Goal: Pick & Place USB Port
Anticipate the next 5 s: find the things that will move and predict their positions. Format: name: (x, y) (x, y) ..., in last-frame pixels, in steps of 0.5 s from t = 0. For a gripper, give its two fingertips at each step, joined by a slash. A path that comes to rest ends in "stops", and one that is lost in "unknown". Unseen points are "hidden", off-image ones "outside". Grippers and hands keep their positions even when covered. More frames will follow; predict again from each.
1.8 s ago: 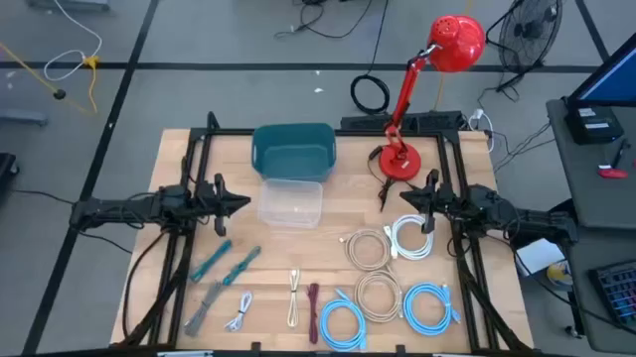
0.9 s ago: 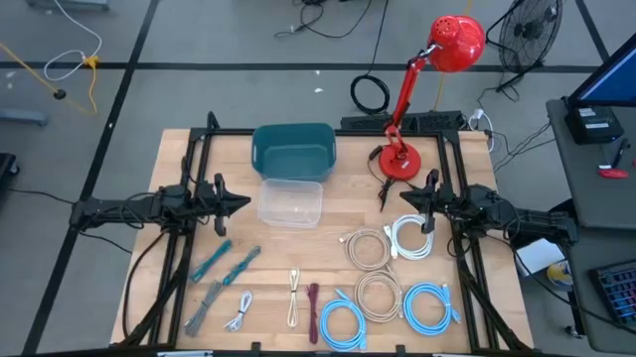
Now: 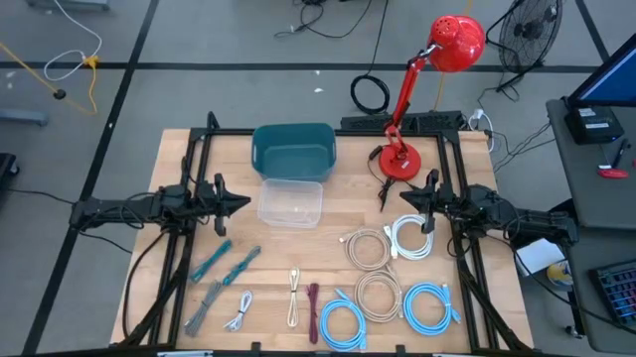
robot's left gripper: (251, 199)/(251, 200) (251, 199)/(251, 200) (251, 199)/(251, 200) (203, 160)/(202, 162) (192, 161)/(191, 162) (192, 167)/(192, 169) (242, 168)/(242, 170) (253, 169)/(253, 170) stops
robot's right gripper: (399, 196)/(399, 196) (399, 196)/(399, 196) (399, 196)/(399, 196) (402, 191)/(402, 191) (446, 171)/(446, 171) (430, 175)/(430, 175) (412, 205)/(412, 205) (369, 211)/(368, 208) (362, 230)/(360, 215) (347, 233)/(350, 219) (398, 244)/(404, 236)

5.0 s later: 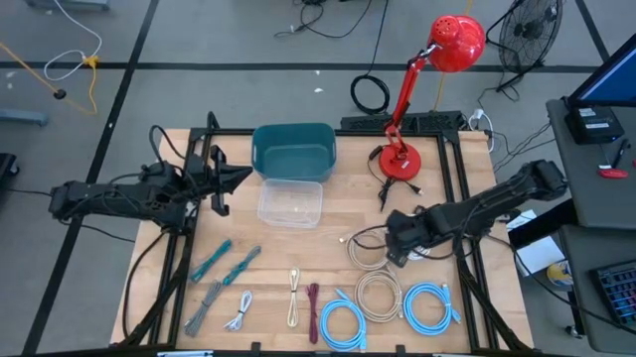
white coiled cable: (410, 237) (410, 237) (410, 237) (410, 237) (410, 236) (409, 234) (408, 235) (398, 231) (364, 201) (323, 163) (297, 146)
robot's right gripper: (398, 244)/(404, 236) (404, 267)/(409, 258) (407, 258)/(411, 249) (406, 259)/(410, 250) (400, 258)/(408, 242) (405, 254)/(410, 246) (400, 259)/(401, 258) (396, 258)/(396, 257) (346, 220)/(346, 218) (318, 168)/(319, 166) (289, 165)/(289, 164)

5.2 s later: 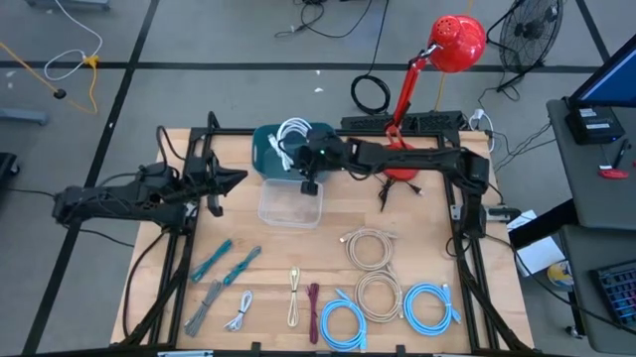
white coiled cable: (292, 143) (297, 146) (305, 153) (303, 161) stops
robot's left gripper: (247, 172)/(247, 173) (246, 176)/(247, 178) (248, 178)/(249, 179) (248, 178)/(249, 180) (248, 179)/(249, 180) (249, 181)/(249, 182) (246, 231)/(246, 232) (247, 272)/(247, 274) (216, 252)/(217, 254) (210, 255)/(210, 257) (209, 252)/(214, 263)
robot's right gripper: (290, 164)/(290, 162) (300, 167)/(300, 166) (308, 171)/(308, 169) (308, 171)/(307, 164) (292, 164)/(293, 154) (293, 242)/(290, 231) (307, 279)/(305, 268) (311, 275)/(309, 264) (316, 264)/(315, 253) (317, 259)/(316, 249) (317, 258)/(316, 247)

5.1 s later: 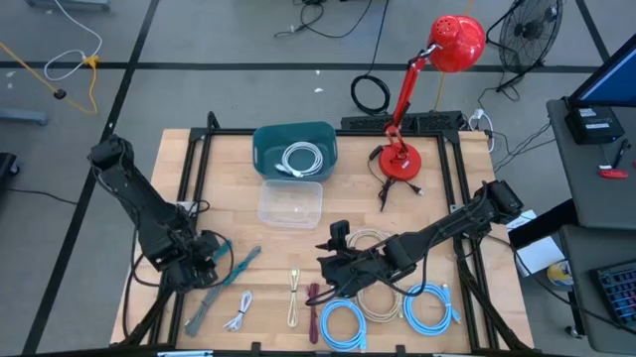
teal bundled cable: (211, 261) (211, 261) (212, 259) (214, 257) (214, 257) (220, 250) (249, 214) (277, 196) (288, 200) stops
robot's left gripper: (211, 254)/(215, 265) (211, 255)/(213, 260) (220, 248)/(220, 248) (214, 252)/(216, 258) (209, 246)/(213, 256) (212, 247)/(212, 248) (246, 207)/(246, 207) (280, 196)/(280, 196) (291, 200)/(291, 201) (286, 190)/(286, 197) (287, 190)/(286, 199)
robot's right gripper: (317, 257)/(316, 247) (317, 257)/(317, 247) (317, 257)/(316, 246) (318, 256)/(318, 245) (318, 256)/(318, 245) (319, 256)/(319, 245) (325, 255)/(325, 244) (350, 228)/(355, 219) (363, 222)/(368, 213) stops

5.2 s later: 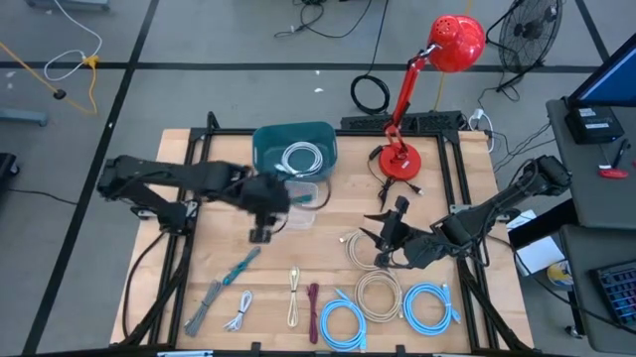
robot's left gripper: (282, 212)/(281, 220) (249, 272)/(248, 281) (244, 262)/(246, 270) (244, 274)/(245, 281) (263, 285)/(262, 294) (274, 257)/(275, 266) (278, 259)/(278, 268) stops
robot's right gripper: (359, 227)/(363, 217) (357, 231)/(361, 220) (354, 222)/(358, 211) (352, 220)/(355, 209) (356, 232)/(357, 222) (365, 241)/(367, 232) (361, 272)/(359, 261) (349, 268)/(350, 249) (368, 233)/(373, 218) (368, 240)/(372, 226) (372, 235)/(374, 228)

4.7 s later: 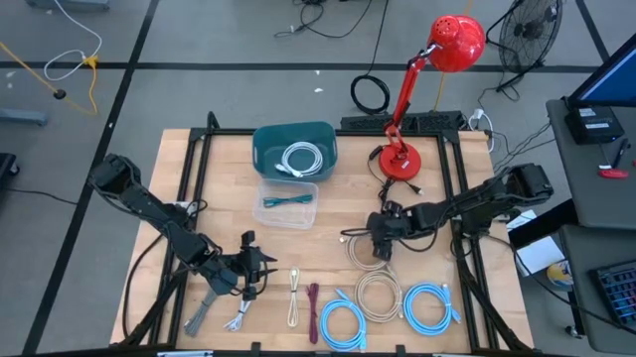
beige coiled cable: (367, 250) (358, 245) (331, 213) (307, 165) (300, 147) (298, 148) (302, 151) (302, 154) (302, 158) (308, 159) (311, 159)
robot's right gripper: (370, 239)/(374, 226) (364, 231)/(365, 229) (337, 199)/(338, 197) (324, 140)/(326, 138) (305, 133)/(307, 131) (312, 131)/(314, 129) (312, 134)/(313, 132) (313, 139)/(314, 137) (315, 142)/(315, 140) (318, 145)/(320, 141) (307, 142)/(311, 134)

